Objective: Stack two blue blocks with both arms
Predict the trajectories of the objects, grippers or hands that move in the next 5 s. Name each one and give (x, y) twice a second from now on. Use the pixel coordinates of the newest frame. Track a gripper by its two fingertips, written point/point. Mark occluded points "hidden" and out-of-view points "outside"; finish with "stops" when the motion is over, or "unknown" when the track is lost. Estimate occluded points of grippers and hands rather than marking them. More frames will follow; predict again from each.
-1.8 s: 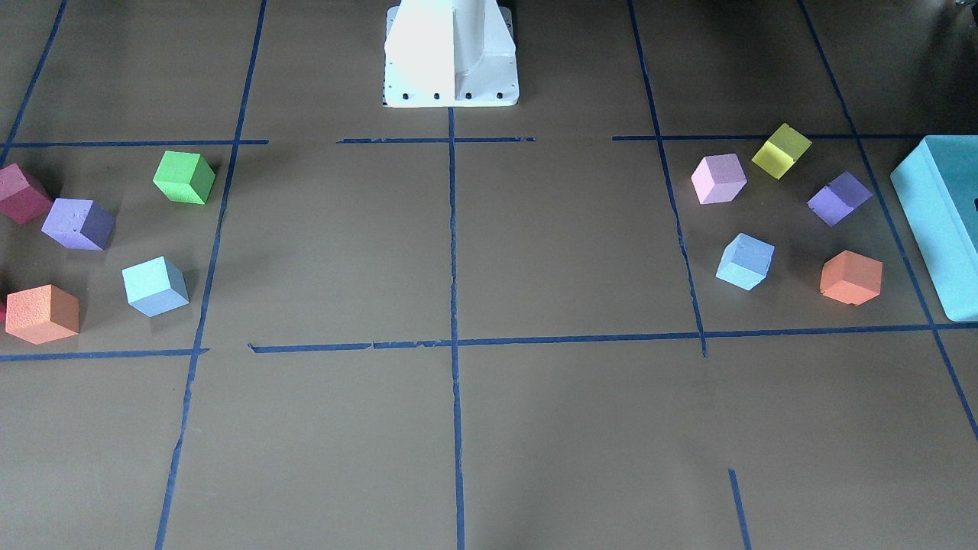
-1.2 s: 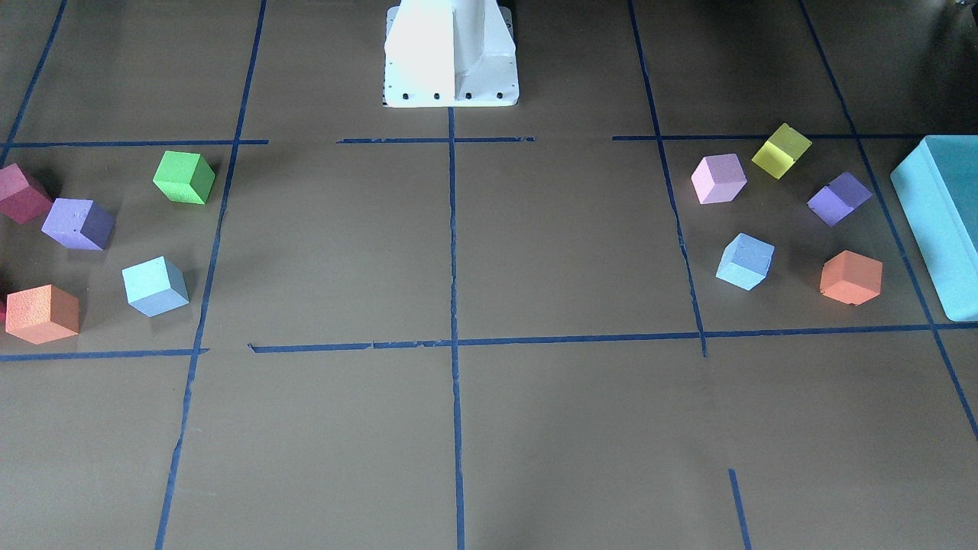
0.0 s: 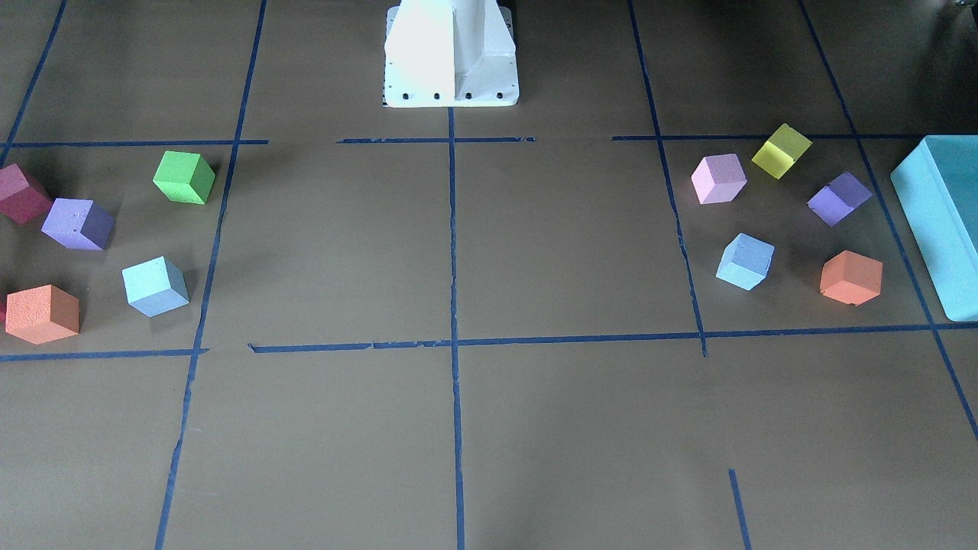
light blue block: (156, 286) (156, 286) (156, 286) (156, 286) (156, 286) (157, 287) (201, 287) (294, 286) (387, 285) (446, 284) (456, 283)
robot's right gripper: outside (53, 258)/outside (150, 273)/(88, 293) (168, 279)/(108, 296) (182, 277)/(123, 294) (184, 278)/(130, 294) (188, 281)/(150, 293) (310, 277)/(272, 285) (436, 277)/(399, 278) (469, 285)/(433, 283) (474, 282)/(439, 280)

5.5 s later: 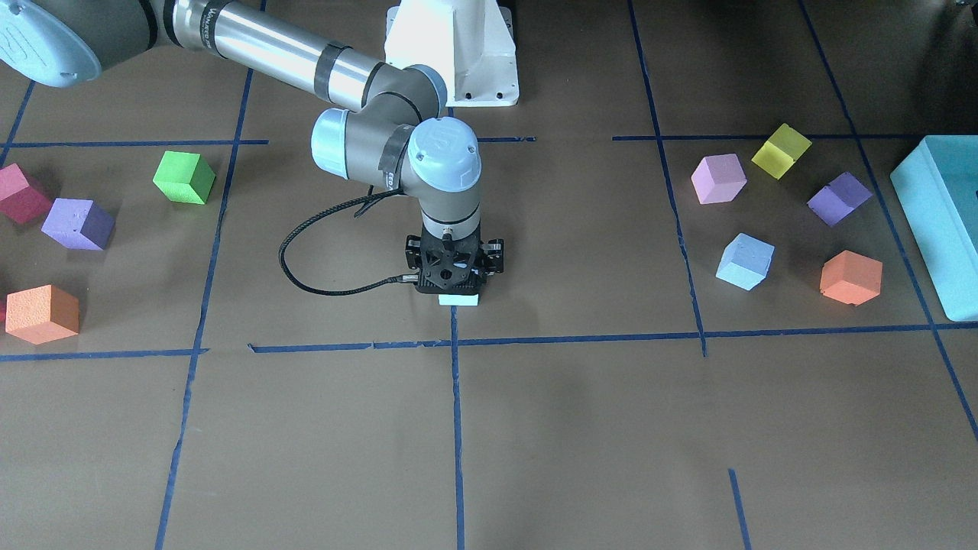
light blue block: (744, 261) (744, 261) (744, 261) (744, 261) (744, 261) (744, 261) (744, 262) (741, 264) (731, 268) (682, 269) (581, 264)
robot's left gripper: outside outside/(970, 207) (897, 259)/(837, 234) (827, 273)/(769, 252) (794, 270)/(741, 251) (783, 271)/(732, 252) (778, 272)/(727, 253) (768, 281)/(721, 262) (742, 282)/(712, 272) (656, 287)/(625, 281) (554, 272)/(521, 270)
robot's right gripper: (481, 280)/(433, 278) (481, 263)/(423, 261) (356, 236)/(293, 235) (282, 242)/(219, 241) (285, 246)/(223, 246) (286, 250)/(225, 248) (288, 250)/(227, 249) (291, 250)/(230, 249) (292, 252)/(231, 250) (247, 258)/(184, 257) (175, 260)/(108, 262)

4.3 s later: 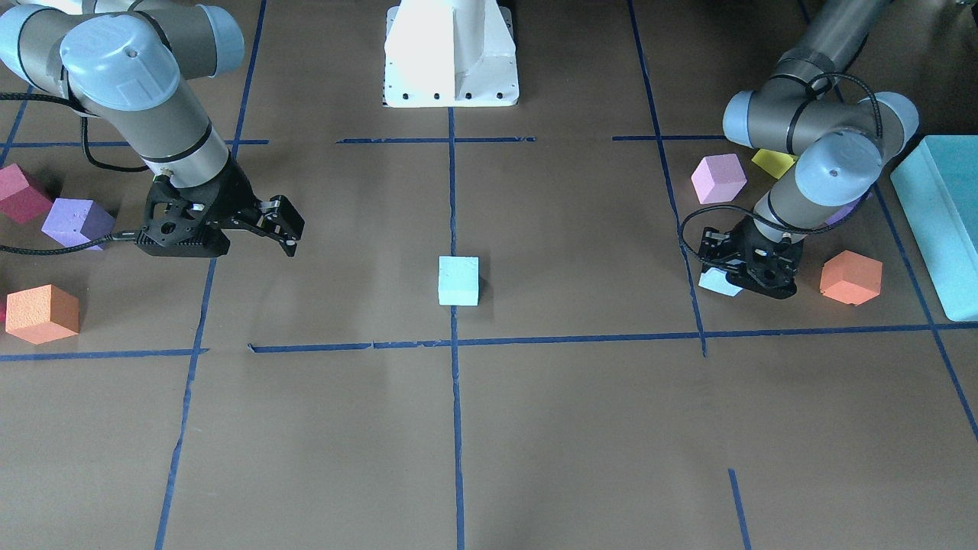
light blue block: (726, 270) (625, 266) (524, 262) hidden hidden hidden hidden (460, 261) stops
robot's left gripper: (703, 288)/(674, 281) (592, 279)/(561, 276) (513, 271)/(480, 269) (483, 266)/(451, 266) (478, 270)/(446, 269) (475, 274)/(442, 273) (473, 278)/(441, 276) (478, 277)/(433, 274) (479, 267)/(421, 262) (484, 230)/(418, 223) (577, 222)/(508, 213)
robot's right gripper: (282, 255)/(220, 253) (194, 260)/(128, 261) (170, 259)/(104, 262) (169, 260)/(102, 262) stops

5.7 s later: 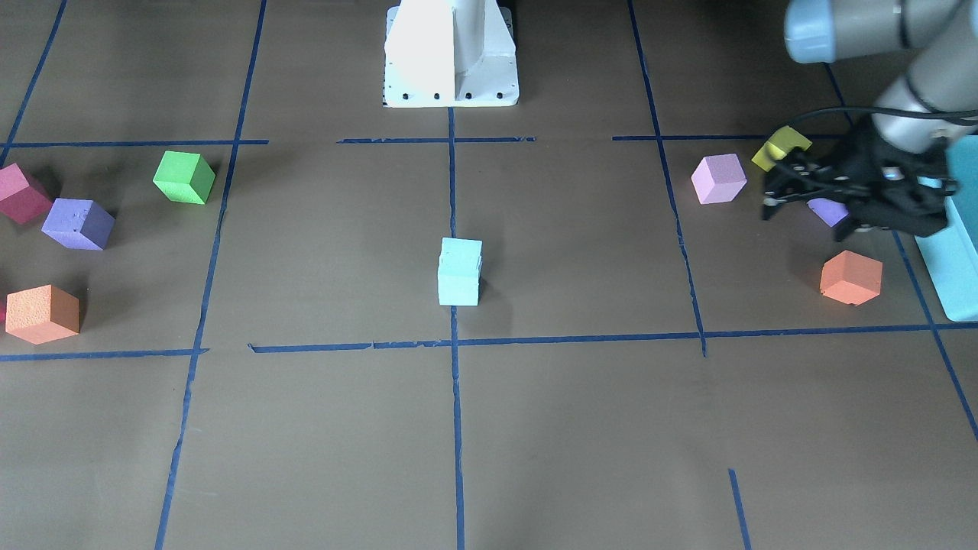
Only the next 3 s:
robot's left gripper: (837, 239)/(770, 219) outside outside outside outside stops

